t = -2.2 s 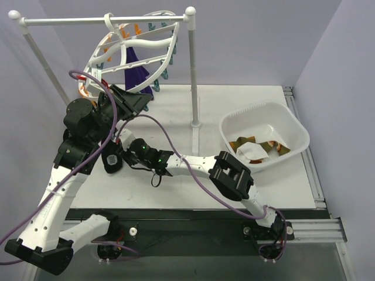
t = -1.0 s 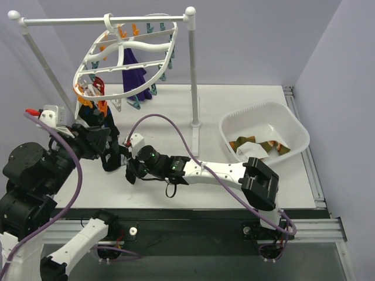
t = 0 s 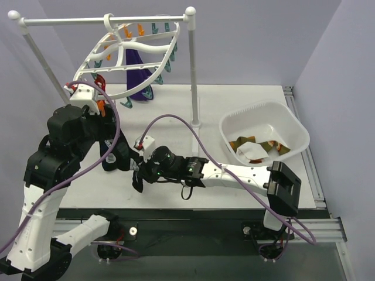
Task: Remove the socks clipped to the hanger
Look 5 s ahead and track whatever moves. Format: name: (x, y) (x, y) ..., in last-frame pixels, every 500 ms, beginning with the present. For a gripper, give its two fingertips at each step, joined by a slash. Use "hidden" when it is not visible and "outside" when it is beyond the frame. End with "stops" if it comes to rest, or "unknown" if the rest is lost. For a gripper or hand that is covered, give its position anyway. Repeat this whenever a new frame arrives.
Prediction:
black sock with lettering: (123, 148) (129, 148) (133, 147) (134, 145) (134, 145) (135, 144) (136, 140) (158, 170) (231, 143) (266, 143) (256, 152)
robot's left gripper: (95, 121)/(118, 121) (96, 116)/(115, 116) (97, 112)/(119, 112) (107, 106)/(126, 106) (112, 104)/(121, 104) (109, 103)/(117, 103) (98, 104)/(106, 103) (98, 104)/(106, 102) (104, 103)/(111, 102) (108, 101)/(115, 100) (113, 99)/(120, 98)
robot's right gripper: (138, 173)/(138, 173) (147, 173)/(147, 173) (151, 175)/(151, 175) (154, 175)/(154, 175) (154, 176)/(154, 176) (155, 175)/(155, 174) (164, 167)/(164, 166) (168, 181)/(168, 181) (238, 119)/(238, 119) (257, 132)/(271, 134) (196, 139)/(213, 134)

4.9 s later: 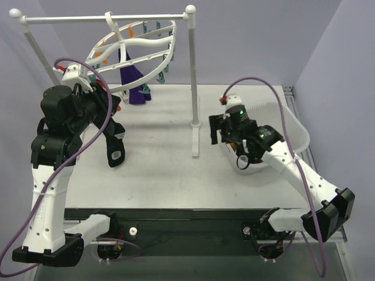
black sock with gray patches: (113, 138) (114, 139) (110, 139) (109, 141) (119, 142) (127, 144) (133, 148) (139, 150) (144, 151) (145, 152) (147, 152)
white sock: hidden hidden hidden hidden hidden (86, 117) (89, 120) (95, 124) (110, 127) stops
red patterned sock: (105, 102) (104, 102) (104, 103) (104, 103) (101, 104) (103, 106) (104, 109) (101, 111) (109, 110) stops
purple sock: (132, 78) (132, 79) (132, 79) (131, 80) (132, 80) (134, 79) (132, 80) (128, 81) (124, 83) (120, 83) (120, 84)
robot's left gripper: (112, 99)/(119, 98) (115, 97)/(122, 96) (117, 98)/(123, 97) (117, 98)/(124, 97) (115, 104)/(134, 102) (97, 115)/(115, 116) (90, 121)/(109, 119) (85, 121)/(101, 115) (100, 114)/(111, 108) (103, 107)/(116, 100) (107, 103)/(119, 97)
robot's right gripper: (212, 135)/(229, 132) (138, 151)/(153, 142) (111, 149)/(123, 139) (109, 149)/(109, 149) (117, 153)/(117, 153) (131, 162)/(131, 162) (137, 161)/(137, 161) (145, 166)/(145, 166) (152, 168)/(152, 168) (153, 169)/(153, 169) (155, 170)/(155, 170)

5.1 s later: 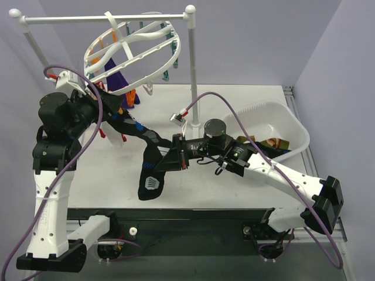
black sock with gray patches: (147, 152) (148, 152) (189, 153) (257, 122) (260, 142) (265, 139) stops
white sock: (110, 126) (112, 125) (108, 125) (111, 126) (112, 129) (114, 127) (111, 129) (112, 133) (117, 132) (122, 131) (123, 134)
red patterned sock: (110, 110) (114, 109) (109, 111) (110, 113) (111, 116) (111, 115) (109, 116) (109, 116) (109, 116) (109, 116) (108, 119)
purple sock: (120, 84) (120, 83) (119, 83) (117, 86) (116, 89) (116, 90) (115, 90) (117, 91) (117, 89) stops
robot's left gripper: (109, 102)/(122, 97) (117, 100)/(119, 99) (115, 100)/(117, 99) (116, 97)/(118, 96) (120, 93)/(123, 93) (120, 93)/(123, 93) (120, 94)/(123, 93) (121, 95)/(123, 94) (104, 98)/(120, 97) (81, 109)/(96, 106) (97, 114)/(116, 110)
robot's right gripper: (155, 170)/(155, 170) (155, 170)/(155, 170) (188, 149)/(189, 149) (256, 117)/(257, 118) (229, 129)/(244, 129) (142, 143)/(154, 136) (117, 138)/(119, 137) (114, 140)/(114, 140) (125, 145)/(125, 145) (129, 146)/(129, 146) (130, 149)/(130, 149)

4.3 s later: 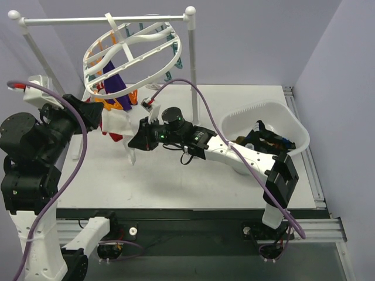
white sock: (121, 131) (123, 133) (124, 136) (124, 137) (125, 137) (124, 137) (123, 140) stops
red patterned sock: (109, 115) (108, 118) (108, 120) (110, 120) (110, 120) (111, 118) (109, 125) stops
robot's left gripper: (88, 105)/(102, 102) (95, 113)/(114, 109) (93, 109)/(109, 104) (99, 103)/(112, 100) (101, 106)/(115, 101) (108, 104)/(116, 99) (105, 103)/(115, 98) (104, 104)/(112, 100) (104, 108)/(113, 104) (105, 110)/(113, 104) (109, 102)/(112, 98)
robot's right gripper: (129, 145)/(129, 145) (130, 149)/(130, 149) (130, 151)/(130, 151) (131, 152)/(131, 152) (132, 154)/(132, 154) (131, 154)/(131, 154) (129, 159)/(129, 159) stops

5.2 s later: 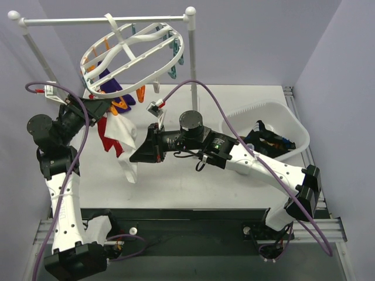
white sock: (124, 142) (142, 167) (216, 138) (261, 155) stops
red patterned sock: (110, 127) (111, 118) (110, 131) (119, 124) (116, 129) (115, 129) (111, 129) (110, 130) (115, 134) (122, 133) (125, 136)
robot's left gripper: (109, 101)/(112, 98) (108, 99)/(109, 98) (114, 102)/(115, 101) (118, 102)/(120, 101) (118, 103)/(120, 102) (117, 103)/(120, 102) (117, 103)/(119, 102) (116, 102)/(118, 101) (114, 110)/(124, 107) (96, 116)/(108, 114) (101, 117)/(108, 114)
robot's right gripper: (130, 160)/(130, 160) (140, 161)/(140, 161) (231, 126)/(231, 126) (237, 134)/(252, 136) (152, 153)/(165, 144) (120, 154)/(133, 142) (108, 152)/(119, 141) (105, 147)/(111, 142) (117, 158)/(117, 158) (121, 160)/(121, 160) (126, 161)/(126, 161)

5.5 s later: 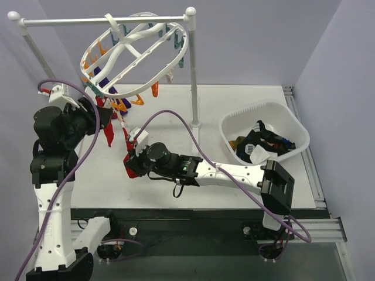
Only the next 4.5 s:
robot's left gripper: (102, 113)/(111, 110) (111, 111)/(124, 106) (111, 102)/(123, 99) (113, 102)/(119, 100) (108, 103)/(122, 100) (110, 105)/(120, 103) (102, 110)/(118, 107) (110, 113)/(121, 111) (116, 106)/(130, 105) (118, 100)/(124, 100)

